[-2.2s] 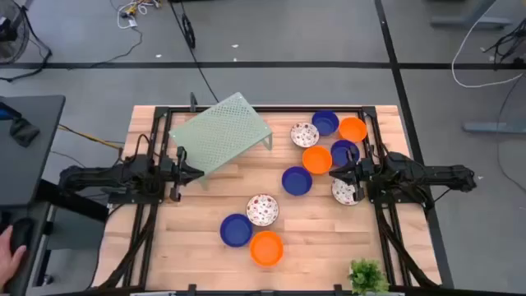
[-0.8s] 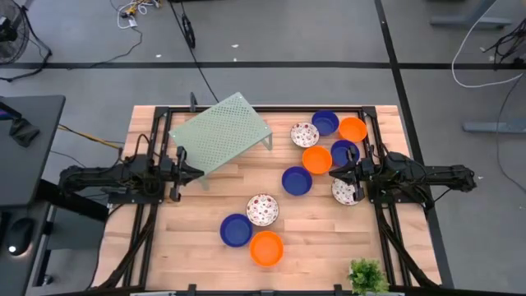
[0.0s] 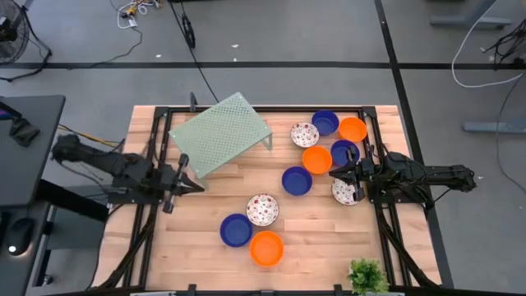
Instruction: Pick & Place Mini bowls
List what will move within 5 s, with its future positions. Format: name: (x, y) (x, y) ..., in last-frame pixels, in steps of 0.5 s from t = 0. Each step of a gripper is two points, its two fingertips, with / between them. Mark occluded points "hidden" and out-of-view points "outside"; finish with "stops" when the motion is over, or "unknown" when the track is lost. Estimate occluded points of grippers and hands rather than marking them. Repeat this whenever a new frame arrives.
blue mini bowl: (236, 230) (236, 230) (236, 230) (236, 228) (237, 227) (237, 227) (236, 228) (222, 194) (203, 149) (190, 122) (191, 130)
robot's left gripper: (205, 190)/(205, 191) (209, 231)/(208, 233) (227, 235)/(221, 246) (233, 237)/(231, 243) (235, 242)/(235, 243) (234, 240)/(231, 251) (232, 242)/(232, 244) (227, 238)/(227, 239) (214, 154)/(214, 154) (198, 133)/(199, 133) (200, 142)/(201, 143)

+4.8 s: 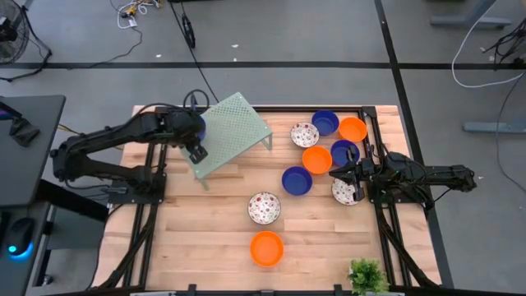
white patterned mini bowl: (264, 208) (264, 208) (264, 208) (264, 208) (264, 208) (264, 208) (265, 197) (265, 186) (252, 151) (235, 109) (232, 101)
robot's left gripper: (199, 140)/(199, 140) (202, 143)/(203, 146) (209, 140)/(212, 149) (247, 204)/(243, 214) (253, 217)/(248, 225) (257, 215)/(251, 222) (254, 217)/(253, 219) (258, 209)/(258, 210) (245, 129)/(245, 129) (236, 112)/(236, 113) (234, 113)/(234, 114)

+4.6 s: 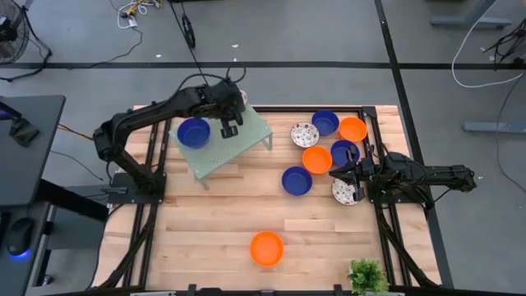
orange mini bowl: (266, 248) (266, 248) (266, 248) (266, 248) (266, 248) (266, 248) (266, 248) (266, 245) (267, 230) (262, 206) (238, 147)
robot's left gripper: (235, 113)/(235, 113) (234, 114)/(234, 115) (234, 114)/(236, 120) (243, 136)/(244, 145) (250, 222)/(246, 229) (263, 262)/(258, 270) (262, 261)/(259, 267) (260, 260)/(258, 264) (259, 260)/(259, 260) (263, 217)/(263, 217) (241, 153)/(241, 153)

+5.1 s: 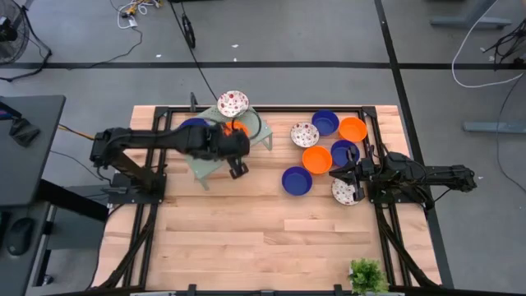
robot's left gripper: (240, 150)/(240, 150) (236, 145)/(236, 146) (235, 148)/(239, 155) (236, 179)/(239, 191) (211, 213)/(215, 223) (218, 232)/(219, 243) (218, 231)/(217, 242) (228, 220)/(228, 231) (233, 217)/(233, 228) (233, 220)/(233, 230) (234, 216)/(234, 226)
robot's right gripper: (330, 174)/(330, 173) (330, 174)/(330, 173) (330, 174)/(330, 173) (330, 174)/(330, 173) (330, 174)/(330, 173) (330, 174)/(330, 173) (344, 160)/(344, 159) (314, 166)/(314, 165) (295, 199)/(294, 190) (298, 198)/(297, 191) (298, 196)/(297, 196)

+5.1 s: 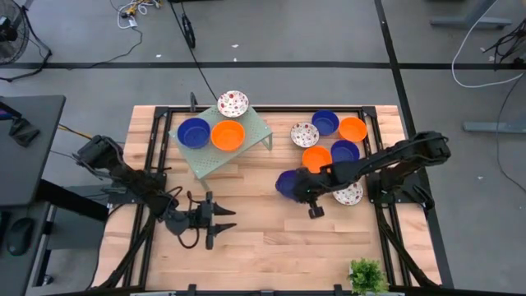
blue mini bowl: (292, 184) (275, 199) (266, 206) (262, 209) (259, 215) (227, 174) (184, 128) (187, 124) (192, 128) stops
robot's left gripper: (236, 214)/(236, 224) (256, 211)/(254, 223) (259, 207)/(257, 220) (257, 214)/(256, 220) (256, 228)/(256, 229) (232, 201)/(232, 201) (191, 135)/(191, 135) (197, 137)/(198, 138) (203, 138)/(203, 139) (201, 139)/(204, 144) (193, 138)/(199, 147)
robot's right gripper: (296, 200)/(296, 200) (281, 217)/(281, 217) (275, 219)/(275, 219) (275, 219)/(275, 219) (270, 222)/(267, 218) (286, 224)/(283, 219) (286, 215)/(284, 211) (284, 210)/(282, 206) stops

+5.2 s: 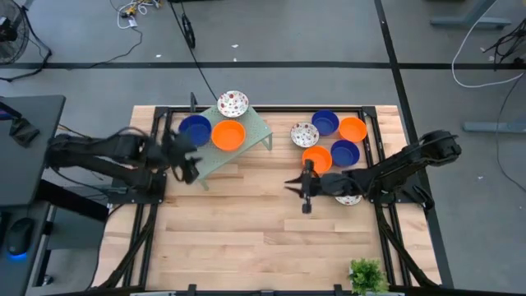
white patterned mini bowl: (347, 191) (347, 191) (347, 191) (325, 197) (303, 203) (256, 159) (231, 95) (233, 99) stops
robot's left gripper: (197, 150)/(202, 159) (218, 199)/(218, 209) (218, 197)/(219, 207) stops
robot's right gripper: (284, 187)/(285, 183) (314, 183)/(316, 175) (332, 197)/(339, 188) (333, 197)/(335, 192) (315, 214)/(315, 213) (258, 168)/(258, 168) (243, 112)/(243, 111) stops

